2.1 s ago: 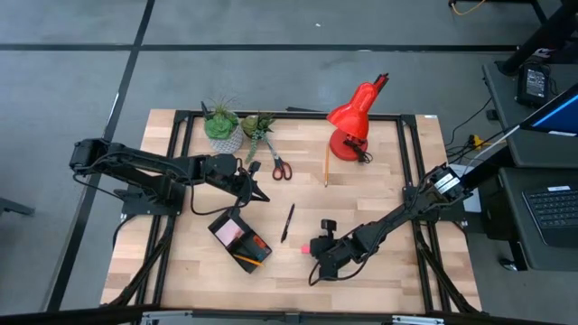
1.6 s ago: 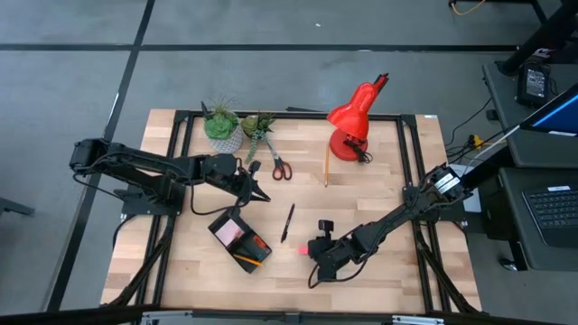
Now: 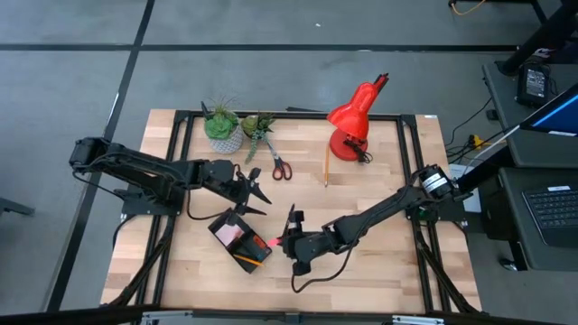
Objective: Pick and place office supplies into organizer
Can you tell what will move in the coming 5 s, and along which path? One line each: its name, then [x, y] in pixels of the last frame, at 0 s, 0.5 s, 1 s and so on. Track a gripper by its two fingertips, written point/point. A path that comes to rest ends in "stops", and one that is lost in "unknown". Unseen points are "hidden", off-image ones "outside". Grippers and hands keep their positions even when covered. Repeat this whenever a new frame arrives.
pink eraser: [275, 242] [266, 244] [259, 249] stops
robot's left gripper: [271, 205]/[267, 214] [271, 205]/[266, 215] [271, 205]/[266, 215] [270, 206]/[266, 215] [270, 206]/[266, 215] [270, 206]/[266, 215] [270, 206]/[265, 215] [267, 195]/[264, 202] [267, 187]/[266, 190] [267, 183]/[266, 186] [267, 177]/[266, 180]
robot's right gripper: [278, 244]/[278, 240] [270, 243]/[270, 240] [263, 250]/[263, 247] [264, 251]/[263, 247] [264, 255]/[263, 246] [270, 239]/[270, 235] [291, 212]/[292, 212] [309, 185]/[309, 185] [314, 173]/[316, 171] [319, 171]/[326, 166] [321, 172]/[328, 168]

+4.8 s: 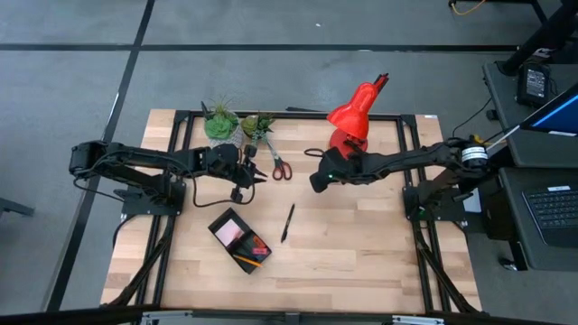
robot's right gripper: [319, 171]/[326, 167] [323, 173]/[330, 170] [326, 177]/[333, 174] [326, 177]/[333, 174] [327, 177]/[332, 175] [330, 177]/[332, 176] [330, 178]/[331, 176] [328, 176]/[329, 175] [328, 176]/[328, 175] [326, 177]/[327, 176] [321, 179]/[322, 178]

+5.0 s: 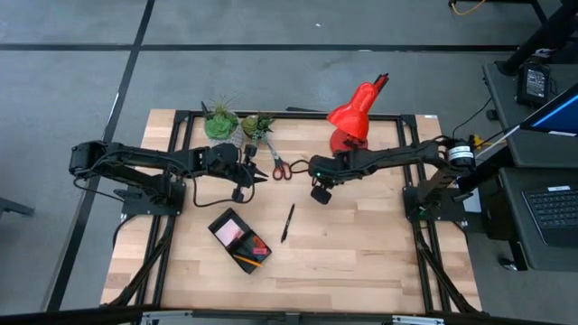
robot's right gripper: [321, 179]/[322, 178] [319, 173]/[319, 172] [315, 172]/[318, 166] [316, 172]/[320, 166] [317, 176]/[321, 170] [318, 176]/[322, 169] [319, 174]/[323, 168] [321, 172]/[322, 169] stops

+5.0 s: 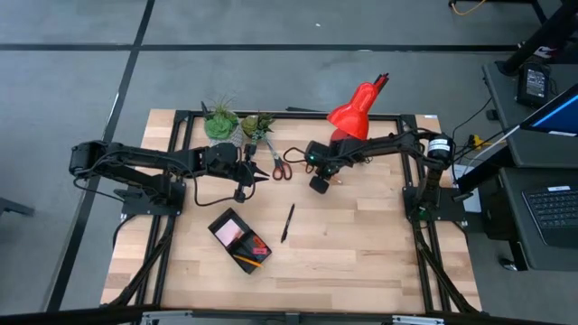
long yellow pencil: [325, 170] [324, 171] [322, 170] [308, 169] [302, 173] [298, 175] [295, 176] [293, 177] [293, 179] [289, 183] [281, 181]
robot's left gripper: [269, 176]/[269, 178] [270, 176]/[269, 178] [271, 175]/[270, 177] [275, 176]/[275, 178] [276, 180]/[275, 183] [277, 173]/[275, 185] [286, 166]/[284, 178] [288, 174]/[285, 186] [288, 176]/[286, 183] [287, 179]/[287, 180] [285, 181]/[285, 182]
robot's right gripper: [320, 174]/[321, 173] [318, 177]/[319, 176] [316, 171]/[317, 170] [309, 170]/[310, 169] [304, 176]/[304, 175] [301, 176]/[302, 174] [294, 177]/[294, 176] stops

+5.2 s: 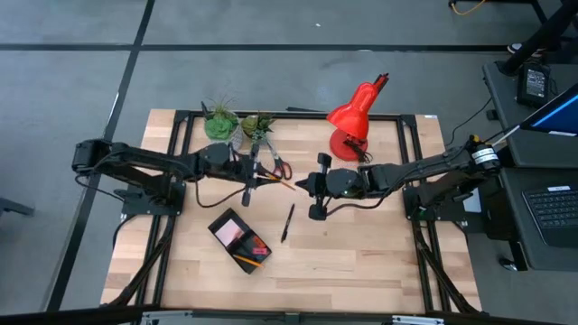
long yellow pencil: [278, 180] [261, 204] [249, 227] [241, 246] [239, 255] [240, 259] [240, 263] stops
robot's left gripper: [281, 180]/[281, 181] [270, 200]/[270, 201] [256, 222]/[256, 223] [254, 248]/[254, 249] [248, 251]/[248, 252] [244, 249]/[245, 250] [248, 252]/[248, 253] [247, 253]/[248, 257] [246, 249]/[247, 255] [240, 236]/[240, 236] [248, 228]/[248, 228]
robot's right gripper: [296, 184]/[296, 184] [298, 195]/[298, 195] [301, 213]/[301, 213] [306, 232]/[306, 232] stops

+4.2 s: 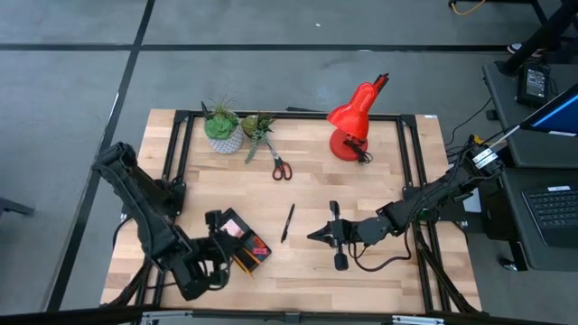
robot's left gripper: [243, 241]/[243, 246] [239, 230]/[239, 230] [250, 219]/[250, 219] [258, 215]/[258, 215] [258, 204]/[258, 204] [260, 203]/[260, 204] [266, 203]/[266, 208] [275, 202]/[277, 209] [286, 207]/[289, 213] [287, 211]/[291, 216] [289, 213]/[292, 218]
robot's right gripper: [308, 238]/[308, 238] [308, 238]/[308, 238] [306, 232]/[306, 231] [305, 228]/[305, 228] [303, 216]/[303, 216] [303, 214]/[303, 214] [304, 199]/[304, 199] [305, 198]/[305, 198] [312, 200]/[312, 200] [317, 205]/[317, 205] [318, 209]/[318, 209]

